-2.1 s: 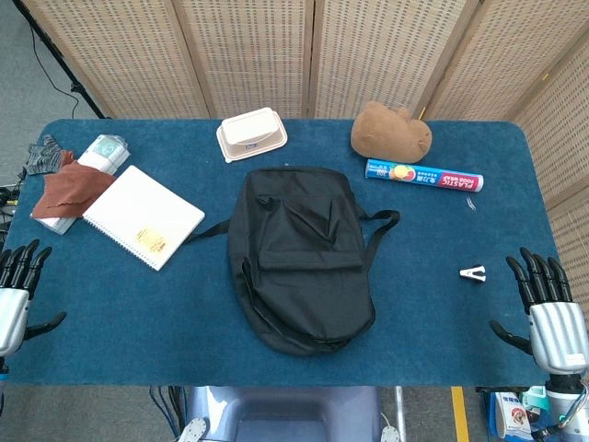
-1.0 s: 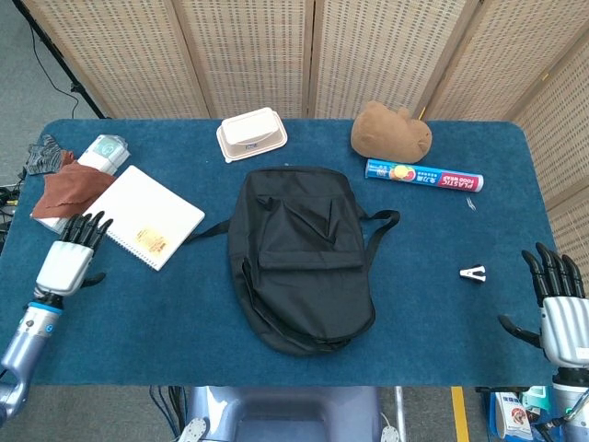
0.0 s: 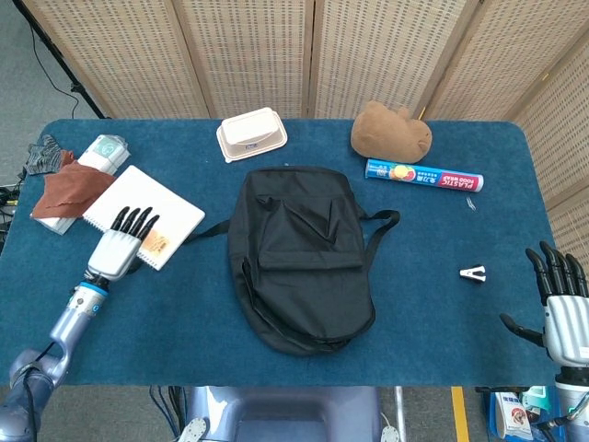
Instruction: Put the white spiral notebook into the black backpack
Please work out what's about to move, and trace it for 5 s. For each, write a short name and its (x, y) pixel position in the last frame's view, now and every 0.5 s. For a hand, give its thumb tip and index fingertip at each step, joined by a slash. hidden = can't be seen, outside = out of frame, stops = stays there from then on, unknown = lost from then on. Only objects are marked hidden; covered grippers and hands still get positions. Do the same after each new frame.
white spiral notebook: (144, 217) (146, 211) (144, 204) (139, 202) (132, 195) (135, 192) (137, 190) (127, 183) (121, 185) (120, 187) (123, 191)
left robot hand: (141, 262)/(158, 216) (146, 252)/(163, 216) (139, 243)/(155, 210) (131, 235)/(141, 217) (121, 217)/(129, 201) (119, 204)/(128, 183) (120, 203)/(130, 181) (106, 201)/(116, 178) (99, 202)/(109, 179) (96, 203)/(106, 181) (96, 209)/(107, 186)
right robot hand: (501, 315)/(526, 250) (502, 316)/(528, 250) (499, 317)/(526, 251) (493, 325)/(514, 258) (475, 348)/(467, 278) (433, 356)/(409, 296) (370, 357)/(337, 303) (324, 348)/(290, 306) (322, 330)/(296, 294) (328, 314)/(312, 291) (339, 313)/(330, 298)

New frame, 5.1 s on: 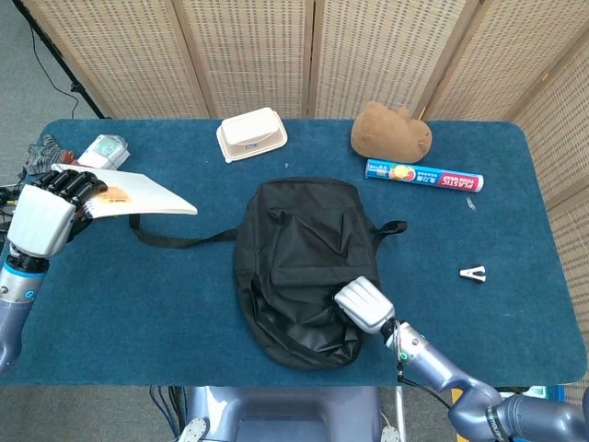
white spiral notebook: (123, 192) (149, 224) (192, 276) (215, 309) (238, 330) (275, 337) (292, 351) (280, 353) (277, 348) (274, 337) (269, 335)
left robot hand: (96, 211)/(107, 187) (109, 248)/(128, 219) (144, 286)/(167, 270) (170, 312)/(193, 302) (203, 327)/(223, 321) (250, 333)/(268, 329) (275, 343)/(293, 344) (273, 343)/(292, 351) (267, 339)/(286, 345) (247, 333)/(260, 331) (230, 331)/(244, 325)
right robot hand: (341, 313)/(334, 300) (337, 285)/(327, 270) (349, 253)/(340, 236) (351, 245)/(340, 229) stops

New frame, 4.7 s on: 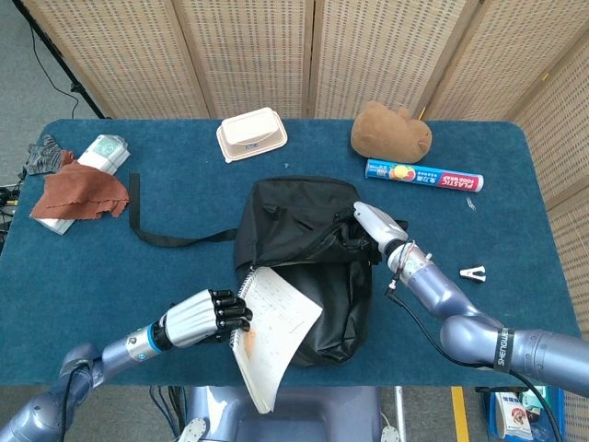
white spiral notebook: (272, 334) (266, 335) (268, 337) (284, 330) (300, 311) (305, 283) (307, 265) (307, 266) (307, 267) (306, 267) hidden
left robot hand: (238, 331)/(249, 327) (225, 331)/(241, 323) (227, 335)/(243, 330) (244, 335)/(260, 331) (264, 316)/(276, 307) (275, 293)/(283, 281) (282, 279)/(289, 263) (281, 280)/(297, 257) (251, 291)/(265, 245) (193, 271)/(190, 206) (152, 250)/(132, 181)
right robot hand: (353, 240)/(342, 224) (350, 242)/(339, 226) (347, 243)/(336, 226) (345, 245)/(334, 228) (345, 246)/(334, 230) (344, 249)/(333, 232) (346, 250)/(335, 232) (350, 245)/(339, 227) (350, 245)/(339, 227) (335, 282)/(320, 237) (321, 344)/(303, 276)

